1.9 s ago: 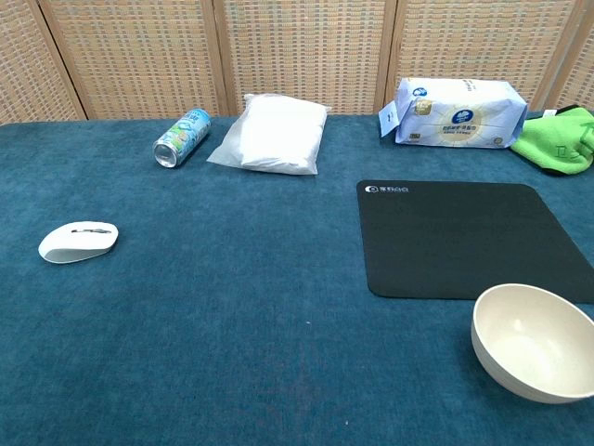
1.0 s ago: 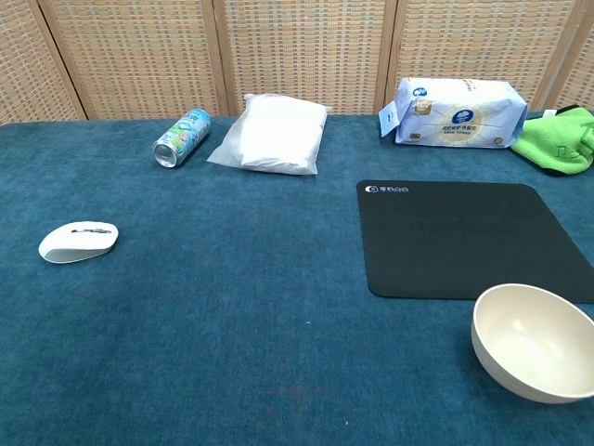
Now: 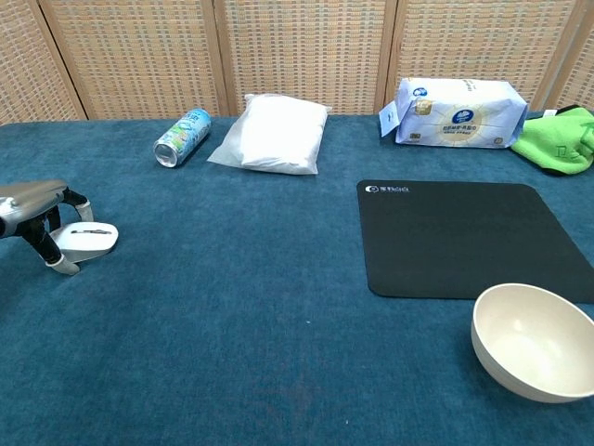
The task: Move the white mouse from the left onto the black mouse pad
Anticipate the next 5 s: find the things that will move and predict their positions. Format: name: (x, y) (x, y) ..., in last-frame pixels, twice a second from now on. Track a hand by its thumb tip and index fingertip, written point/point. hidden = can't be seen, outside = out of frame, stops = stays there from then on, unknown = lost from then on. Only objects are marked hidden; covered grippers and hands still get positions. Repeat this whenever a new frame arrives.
white computer mouse: (79, 242) (108, 211) (165, 189) (236, 198) (252, 218) stops
left robot hand: (77, 271)/(90, 221) (111, 239)/(114, 190) (173, 215)/(164, 169) (247, 223)/(231, 180) (268, 230)/(249, 166) (213, 158)/(206, 61) outside outside outside outside outside
right robot hand: outside outside outside outside outside outside outside outside outside (381, 205)/(353, 117) (303, 219)/(296, 148)

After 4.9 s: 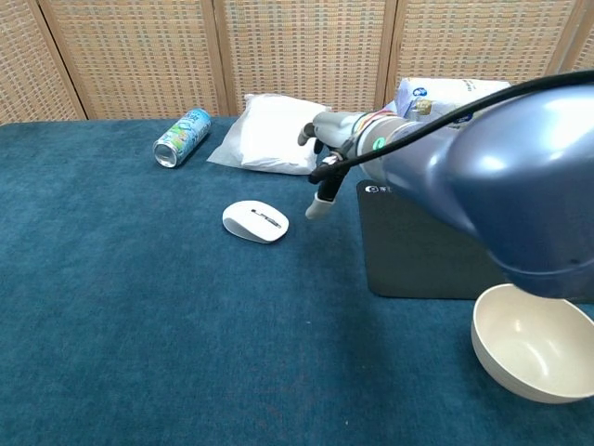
white computer mouse: (255, 221) (255, 221) (255, 221) (254, 218) (253, 211) (285, 197) (362, 216) (422, 239) (453, 227) (466, 222) (460, 216)
right robot hand: (309, 216)/(301, 142) (281, 232)/(278, 170) (258, 237)/(265, 190) (253, 233)/(260, 193) (252, 225)/(255, 191) (294, 211)/(281, 178) (386, 227)/(344, 196) (454, 244)/(394, 224) (487, 223)/(423, 222) (498, 212)/(436, 222) (498, 196)/(420, 215)

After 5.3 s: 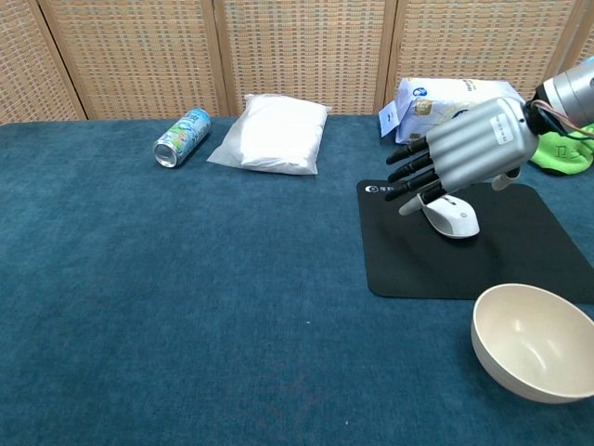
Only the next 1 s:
right robot hand: (496, 187)/(401, 212) (492, 150)/(390, 135) (559, 140)/(476, 65)

